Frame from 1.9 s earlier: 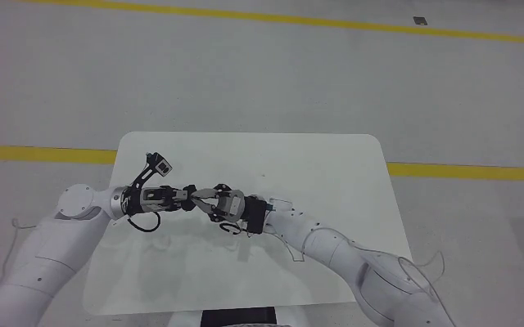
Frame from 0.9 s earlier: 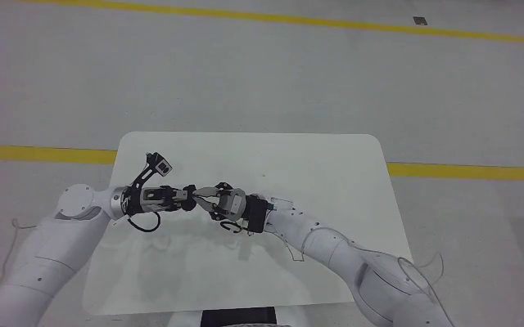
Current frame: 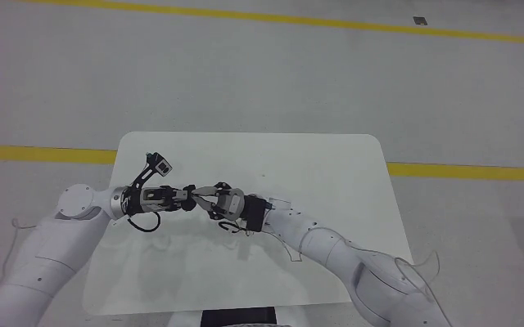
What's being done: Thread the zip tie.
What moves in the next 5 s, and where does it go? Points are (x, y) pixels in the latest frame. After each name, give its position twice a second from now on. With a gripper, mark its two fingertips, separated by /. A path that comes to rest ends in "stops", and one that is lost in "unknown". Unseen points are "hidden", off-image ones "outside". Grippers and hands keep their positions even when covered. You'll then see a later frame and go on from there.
black zip tie: (197, 197) (198, 196) (199, 196) (199, 197) (198, 197) (199, 197) (201, 195) (201, 192) (197, 182) (188, 171) (184, 163)
robot's left gripper: (198, 195)/(198, 195) (198, 195)/(198, 195) (198, 195)/(198, 195) (198, 195)/(198, 195) (198, 195)/(198, 195) (198, 195)/(198, 195) (198, 195)/(198, 195) (198, 195)/(198, 195) (195, 186)/(194, 185) (190, 181)/(189, 181) (186, 172)/(186, 172)
robot's right gripper: (191, 196)/(192, 195) (194, 194)/(194, 193) (194, 194)/(195, 194) (197, 195)/(197, 195) (191, 197)/(191, 197) (194, 197)/(194, 196) (198, 221)/(211, 178) (207, 232)/(226, 175) (197, 224)/(216, 177) (201, 212)/(224, 171) (202, 198)/(228, 157)

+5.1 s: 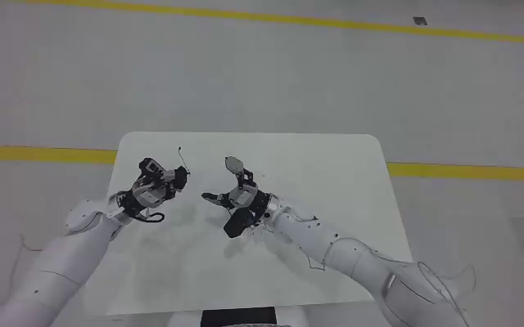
robot's right gripper: (202, 197)/(229, 156) (199, 193)/(227, 153) (194, 181)/(203, 167) (190, 178)/(197, 167) (188, 174)/(194, 165) (186, 174)/(192, 165) (185, 176)/(192, 165) (186, 175)/(193, 165) (187, 172)/(192, 165) (190, 169)/(190, 168) (194, 168)/(195, 168)

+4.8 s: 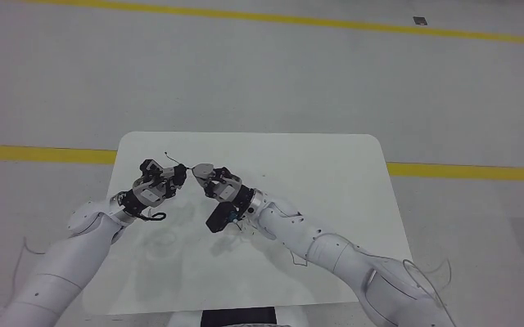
black zip tie: (179, 163) (185, 165) (189, 167) (193, 167) (196, 167) (199, 167) (202, 168) (203, 168) (202, 169) (200, 174) (199, 174)
robot's right gripper: (192, 168)/(192, 168) (198, 168)/(199, 167) (204, 167)/(205, 166) (209, 166)/(209, 165) (213, 166)/(213, 165) (215, 166)/(215, 165) (218, 166)/(218, 166) (219, 166)/(220, 166) (222, 166)/(222, 166) (227, 164)/(228, 164) (218, 182)/(247, 149)

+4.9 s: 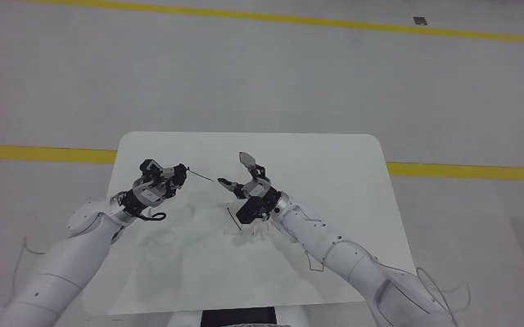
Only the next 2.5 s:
black zip tie: (199, 174) (199, 175) (199, 175) (199, 175) (200, 178) (198, 188)
robot's left gripper: (186, 168)/(185, 168) (186, 168)/(185, 168) (186, 168)/(185, 168) (186, 168)/(185, 168) (186, 173)/(186, 173) (184, 180)/(183, 180)
robot's right gripper: (218, 180)/(242, 152) (230, 188)/(259, 142) (230, 179)/(262, 135) (239, 166)/(270, 128) stops

